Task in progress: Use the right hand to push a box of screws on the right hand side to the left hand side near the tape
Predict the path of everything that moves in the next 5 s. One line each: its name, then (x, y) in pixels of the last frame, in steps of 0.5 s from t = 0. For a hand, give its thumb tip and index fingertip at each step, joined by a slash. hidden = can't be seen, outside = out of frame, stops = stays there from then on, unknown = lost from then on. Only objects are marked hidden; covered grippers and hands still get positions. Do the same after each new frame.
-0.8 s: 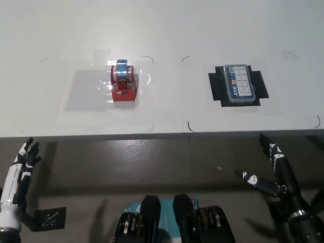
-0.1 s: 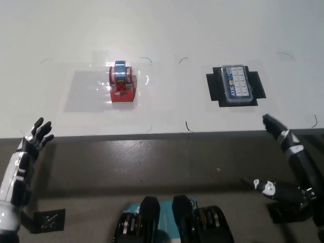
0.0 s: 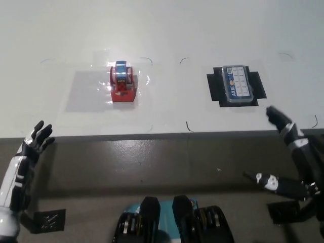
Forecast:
clear screw box: (237, 84) (238, 84) (239, 84) (239, 84) (239, 84) (216, 86) (183, 93) (154, 98) (142, 100) stops
red tape dispenser: (123, 83) (123, 82) (124, 82) (124, 82) (123, 82) (121, 82) (122, 82) (119, 82) (113, 82) stops
left robot hand: (25, 162)/(42, 121) (22, 167)/(40, 121) (18, 183)/(39, 136) (18, 198)/(39, 152) (16, 197)/(38, 151) (14, 191)/(37, 142) (12, 190)/(36, 139) (9, 189)/(34, 136) (5, 186)/(31, 132) (3, 183)/(29, 129) (6, 176)/(31, 125)
right robot hand: (244, 174)/(269, 107) (247, 104)/(284, 39) (239, 65)/(272, 19) (228, 72)/(257, 43) (226, 75)/(255, 52) (201, 75)/(231, 56) (167, 77)/(198, 61) (139, 75)/(172, 63) (130, 64)/(165, 55) (161, 48)/(202, 36) (249, 54)/(278, 43)

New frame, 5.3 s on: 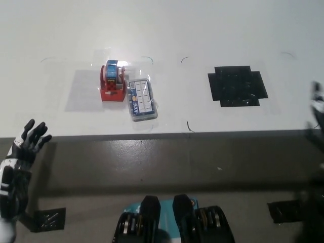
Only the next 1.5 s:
left robot hand: (9, 167)/(33, 119) (6, 149)/(28, 101) (4, 153)/(21, 106) (8, 161)/(25, 124)
right robot hand: (315, 83)/(323, 76) outside (247, 174)/(262, 126) (247, 173)/(258, 132)

